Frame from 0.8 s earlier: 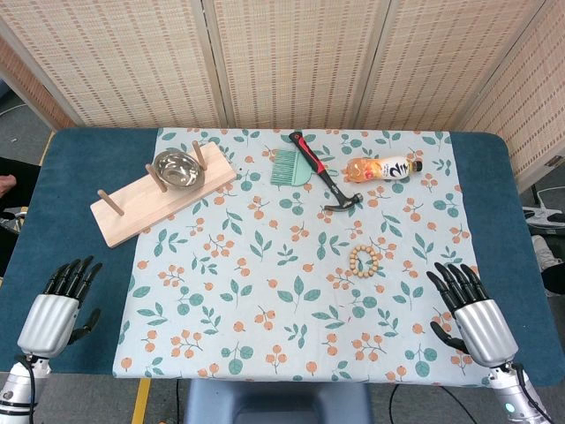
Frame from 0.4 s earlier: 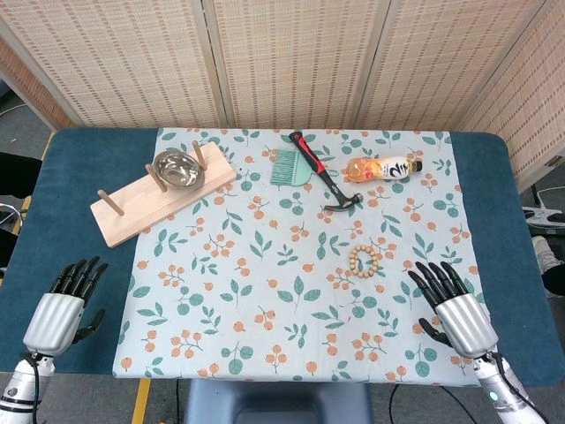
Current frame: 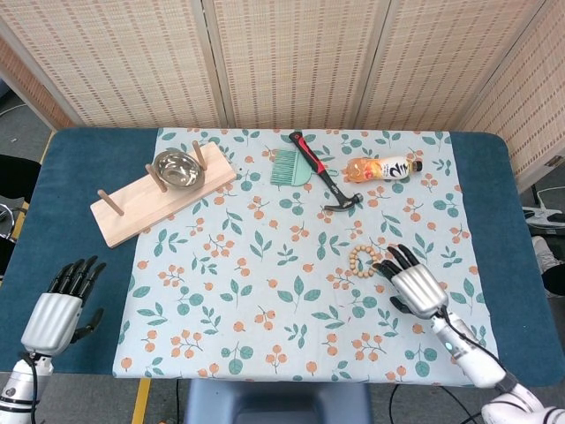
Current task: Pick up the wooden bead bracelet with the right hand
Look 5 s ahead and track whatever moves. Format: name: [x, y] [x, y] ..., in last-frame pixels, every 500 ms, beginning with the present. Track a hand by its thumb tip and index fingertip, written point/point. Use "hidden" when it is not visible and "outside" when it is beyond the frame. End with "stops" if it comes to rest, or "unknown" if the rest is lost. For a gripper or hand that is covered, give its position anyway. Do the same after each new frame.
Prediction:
wooden bead bracelet: [364, 261] [364, 261] [364, 264] [361, 268] [355, 245] [352, 244] [348, 252] [343, 260] [341, 262] [342, 262] [345, 265]
right robot hand: [391, 299]/[373, 265] [373, 288]/[360, 266] [367, 282]/[358, 265] [356, 279]/[354, 268] [358, 244]/[349, 245] [366, 237]/[343, 236] [367, 241]/[339, 243] [358, 250]/[337, 258] [351, 256]/[334, 263] [348, 254]/[333, 261] [347, 258]/[329, 261]

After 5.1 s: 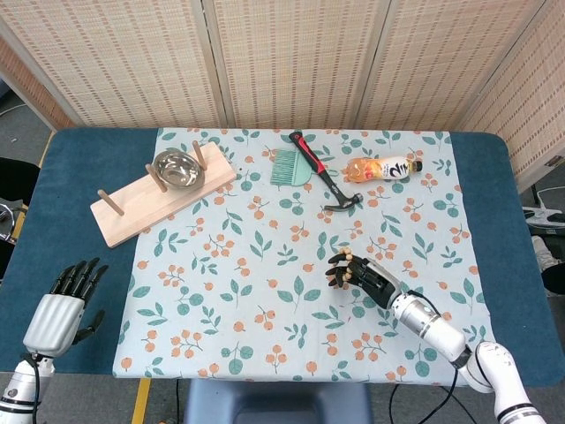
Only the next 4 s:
wooden bead bracelet: [345, 266] [338, 273] [334, 277] [337, 276] [344, 267] [356, 253] [365, 246] [366, 254] [365, 254]
right robot hand: [347, 260]/[328, 261] [343, 267]/[322, 277] [341, 272]/[318, 287] [343, 270]/[321, 285] [349, 262]/[331, 276] [358, 248]/[349, 264] [364, 246]/[365, 259] [365, 266]/[359, 253] [362, 283]/[351, 238]

